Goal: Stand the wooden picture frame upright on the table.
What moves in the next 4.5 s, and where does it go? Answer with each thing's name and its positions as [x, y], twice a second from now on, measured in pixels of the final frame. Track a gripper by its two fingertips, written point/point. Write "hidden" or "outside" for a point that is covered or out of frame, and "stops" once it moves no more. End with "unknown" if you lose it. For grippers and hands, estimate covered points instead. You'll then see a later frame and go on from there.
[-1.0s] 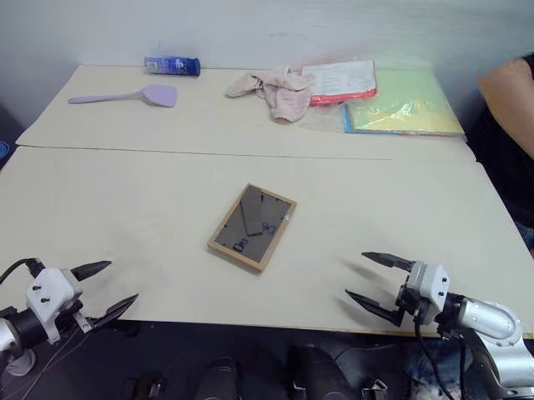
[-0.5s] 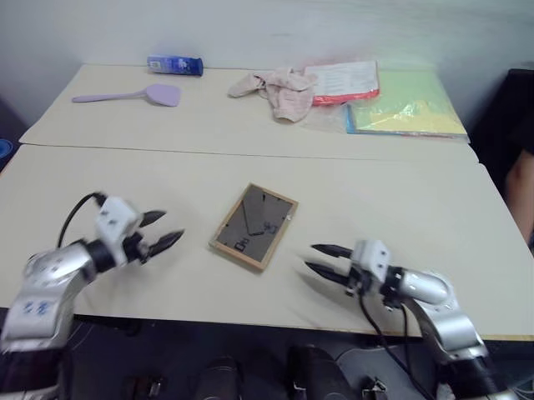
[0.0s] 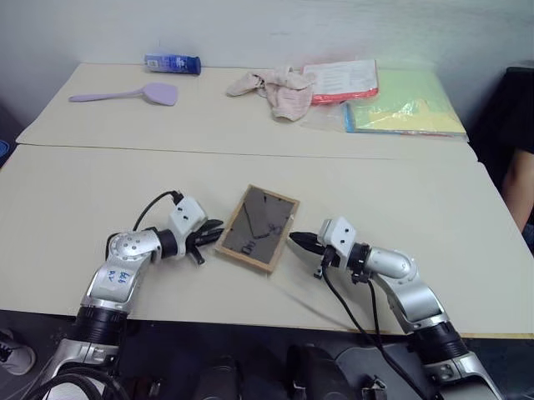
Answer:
wooden picture frame: [258, 228] [264, 234] [267, 232] [270, 230] [271, 226] [272, 216] [272, 215] [273, 212] [273, 210] [285, 198]
left gripper: [224, 222]/[224, 230] [208, 242]/[214, 250] [227, 243]/[233, 247] [246, 244]/[251, 244] [255, 244]/[259, 241] [255, 236]/[259, 236] [246, 235]/[251, 236] [224, 232]/[229, 232] [202, 229]/[207, 229] [176, 216]/[190, 229]
right gripper: [290, 234]/[289, 237] [304, 234]/[304, 237] [301, 240]/[300, 242] [298, 245]/[297, 248] [299, 235]/[295, 248] [278, 214]/[269, 242] [275, 209]/[268, 245] [272, 202]/[270, 231] [268, 195]/[271, 217] [294, 207]/[287, 224]

